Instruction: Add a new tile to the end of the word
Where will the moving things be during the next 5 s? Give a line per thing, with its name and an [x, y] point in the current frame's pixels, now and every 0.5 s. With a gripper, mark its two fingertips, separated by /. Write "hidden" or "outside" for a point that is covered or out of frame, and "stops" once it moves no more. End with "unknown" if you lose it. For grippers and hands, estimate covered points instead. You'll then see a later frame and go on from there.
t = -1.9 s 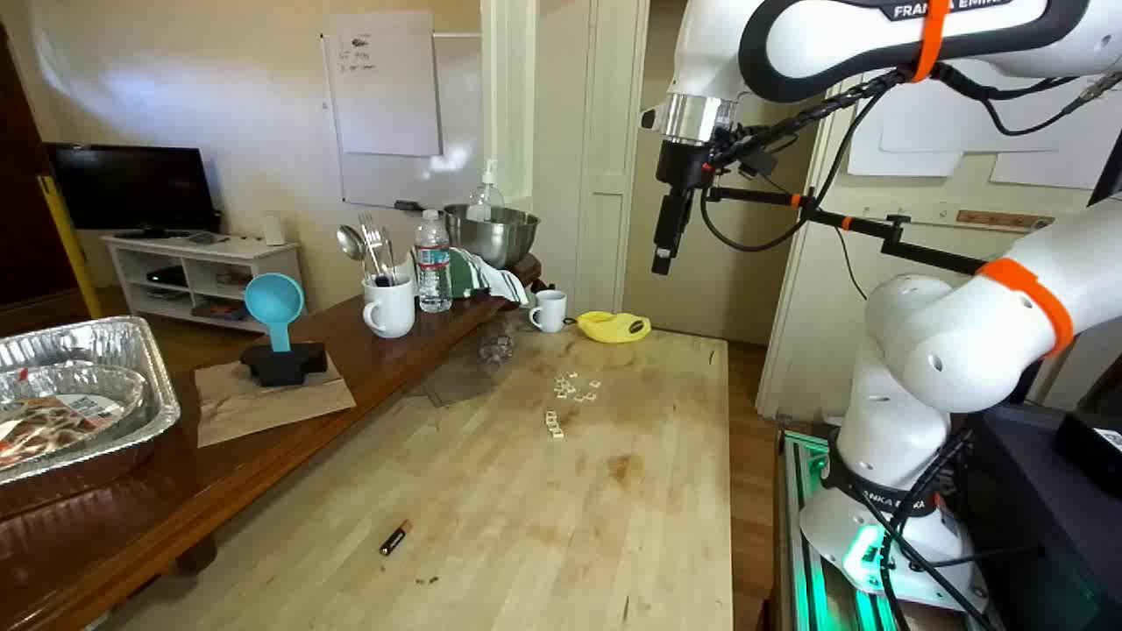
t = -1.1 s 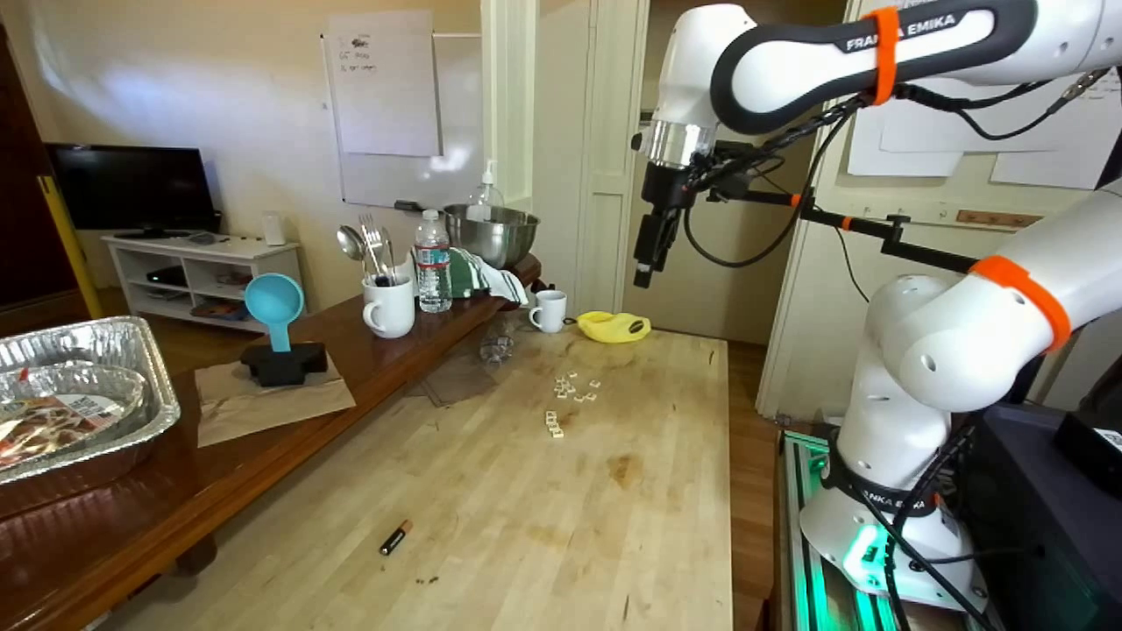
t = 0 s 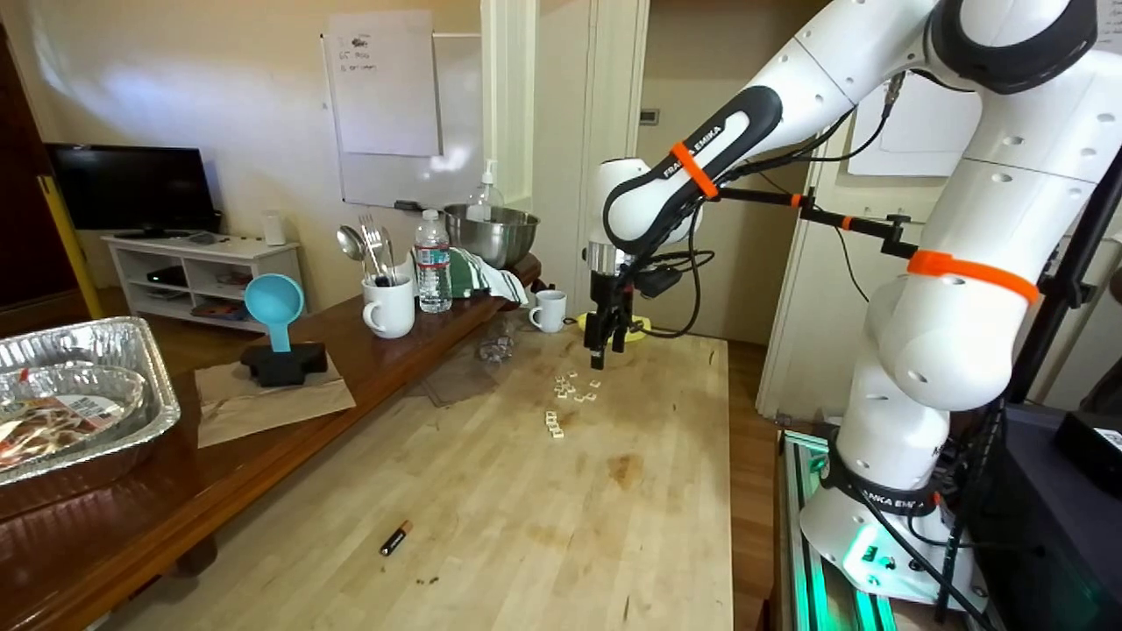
gripper: [617, 352]/[599, 368] [616, 351]/[597, 367] [593, 344]/[580, 361] [572, 358]/[565, 376] [565, 367]/[559, 386] [560, 363]/[552, 383] [555, 381]/[551, 390] stops

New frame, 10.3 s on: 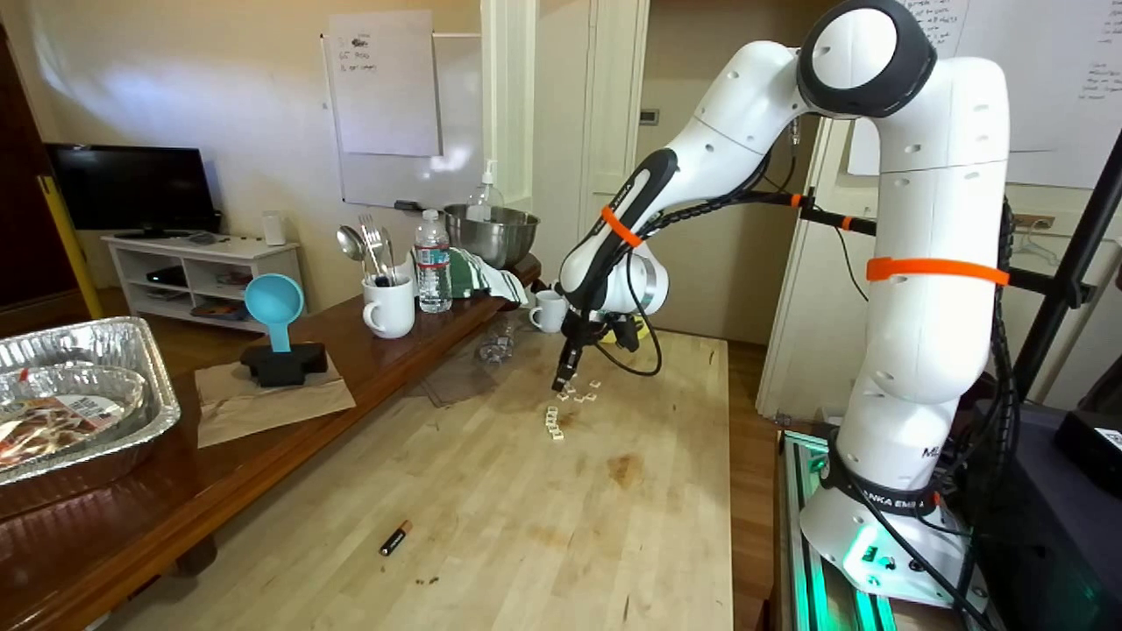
cream letter tile: [563, 396] [563, 396] [563, 396] [564, 397] [564, 398] [573, 399] [587, 396] stops
cream letter tile: [579, 398] [579, 398] [579, 398] [579, 398] [579, 398] [583, 397] [598, 394] [600, 394] stops
cream letter tile: [589, 396] [589, 396] [589, 396] [589, 396] [589, 396] [594, 396] [608, 393] stops
gripper: [557, 389]/[557, 390] [560, 389]/[560, 390] [560, 393]/[560, 394] [559, 393]/[559, 393] [561, 395]/[561, 395] [569, 397]/[569, 397] [586, 393]/[586, 393] [589, 394]/[589, 394] [584, 399]/[584, 400] [592, 397]/[592, 397] [602, 392]/[602, 392]

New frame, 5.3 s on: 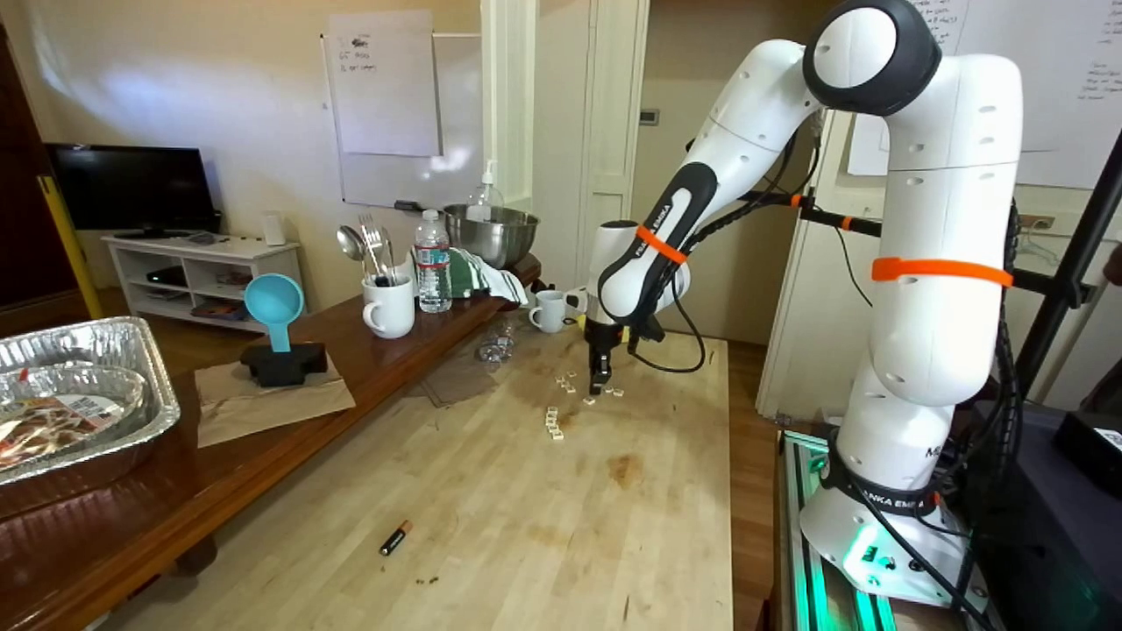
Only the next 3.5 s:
gripper: [594, 393]/[594, 393] [586, 399]/[586, 399] [591, 398]/[591, 398] [597, 390]/[597, 390] [575, 379]/[575, 379] [557, 392]/[558, 392] [553, 395]/[555, 407] [553, 384]/[556, 409]

